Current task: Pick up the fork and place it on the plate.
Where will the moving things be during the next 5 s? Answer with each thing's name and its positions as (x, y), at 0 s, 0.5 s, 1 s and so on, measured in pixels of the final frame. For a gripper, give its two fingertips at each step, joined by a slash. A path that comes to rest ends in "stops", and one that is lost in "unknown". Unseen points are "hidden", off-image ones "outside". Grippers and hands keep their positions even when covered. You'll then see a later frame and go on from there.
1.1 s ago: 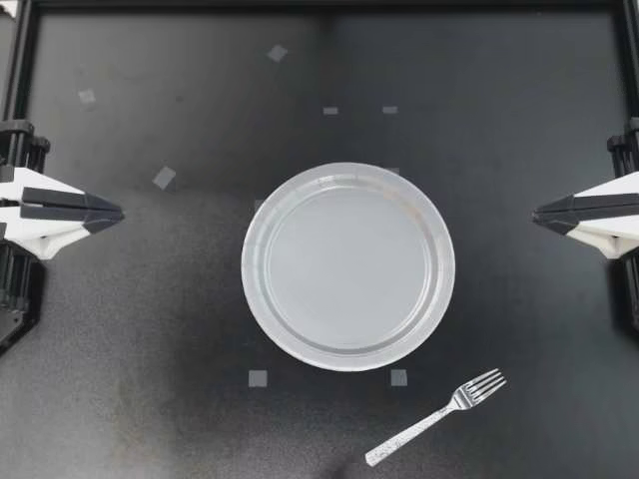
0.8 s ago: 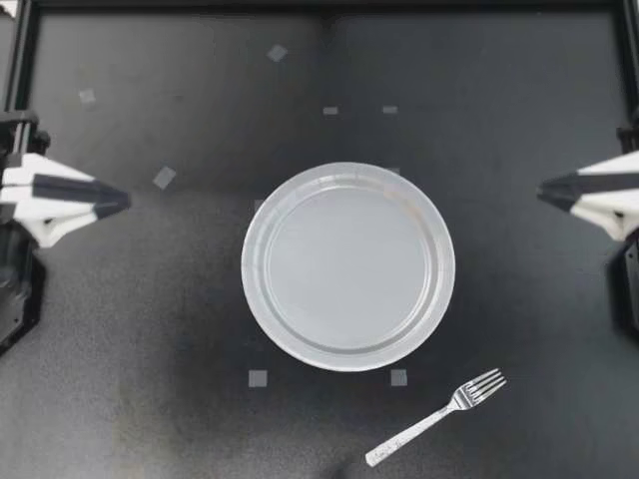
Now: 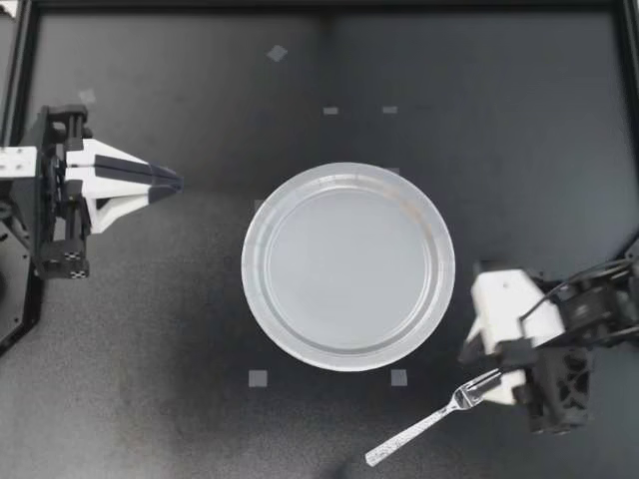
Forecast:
silver fork: (438, 416) (438, 416) (438, 416) (438, 416) (437, 415) (404, 272) (365, 163) (314, 193) (311, 203) (315, 210) (321, 212)
robot's left gripper: (172, 185)/(172, 185) (145, 191)/(145, 191) (140, 192)/(140, 192) (140, 194)/(140, 194) (140, 194)/(140, 194) (185, 195)/(185, 195) (229, 140)/(233, 231) (271, 139)/(278, 228) (270, 144)/(276, 222) (258, 148)/(263, 215) (259, 153)/(263, 217)
robot's right gripper: (476, 404)/(464, 348) (452, 422)/(440, 373) (447, 434)/(436, 388) (448, 431)/(438, 391) (447, 415)/(444, 404) (384, 339)/(383, 331) (385, 177)/(385, 168) (325, 200)/(325, 192) (323, 210)/(323, 202) (329, 221)/(329, 213) (329, 219)/(329, 211)

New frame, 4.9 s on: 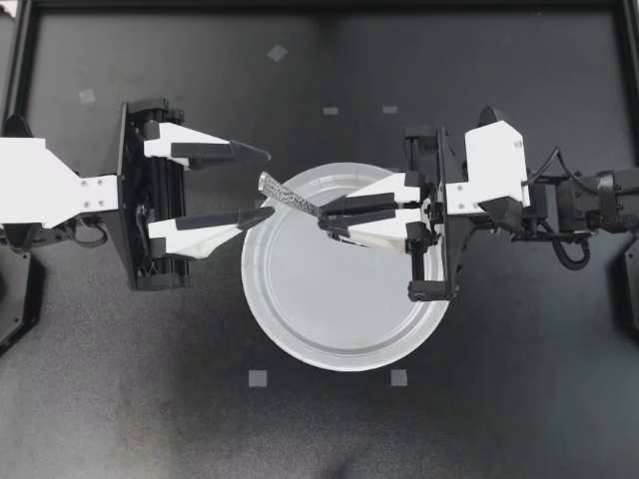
silver fork: (316, 212) (340, 214) (284, 239) (277, 242) (273, 242) (274, 248) (268, 312) (240, 321) (235, 301) (234, 300) (237, 304)
robot's left gripper: (259, 153)/(263, 217) (240, 163)/(243, 215) (218, 149)/(231, 167) (206, 151)/(227, 161) (229, 172)/(232, 175) (228, 167)/(231, 171) (231, 267)/(229, 278) (169, 312)/(169, 324) (162, 312)/(164, 322) (163, 306)/(167, 333) (168, 290)/(174, 344)
robot's right gripper: (329, 221)/(329, 213) (347, 226)/(347, 222) (293, 247)/(293, 248) (281, 252)/(281, 253) (281, 250)/(281, 251) (284, 234)/(282, 242) (371, 135)/(363, 126) (389, 182)/(378, 158) (381, 190)/(369, 166) (377, 192)/(366, 169) (376, 195)/(365, 172)

